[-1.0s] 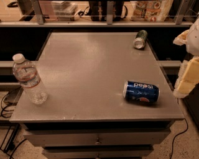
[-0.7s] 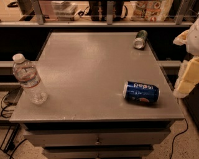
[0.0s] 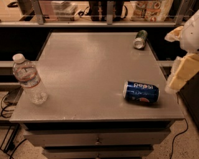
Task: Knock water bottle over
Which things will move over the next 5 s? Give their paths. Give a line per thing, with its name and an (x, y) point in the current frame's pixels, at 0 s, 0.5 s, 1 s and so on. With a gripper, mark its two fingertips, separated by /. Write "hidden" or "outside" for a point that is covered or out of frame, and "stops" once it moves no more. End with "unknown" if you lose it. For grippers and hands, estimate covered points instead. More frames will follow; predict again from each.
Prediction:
white robot gripper with yellow fingers: (169, 90)/(166, 38) (151, 86)/(150, 36) (139, 84)/(141, 36) (125, 86)/(126, 41) (105, 87)/(105, 45) (84, 89)/(83, 48) (64, 93)/(63, 50) (60, 94)/(60, 51) (53, 96)/(54, 55) (41, 96)/(43, 59) (30, 94)/(34, 62)

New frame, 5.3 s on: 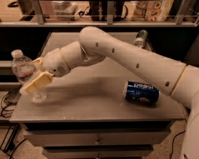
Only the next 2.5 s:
clear plastic water bottle: (29, 77) (32, 72) (38, 66) (54, 65) (67, 67) (75, 69)
white robot gripper with yellow fingers: (23, 92)/(27, 65) (24, 84)/(29, 65) (32, 77)/(36, 60) (51, 76)/(52, 59) (66, 78)/(66, 61) (75, 80)/(75, 63)

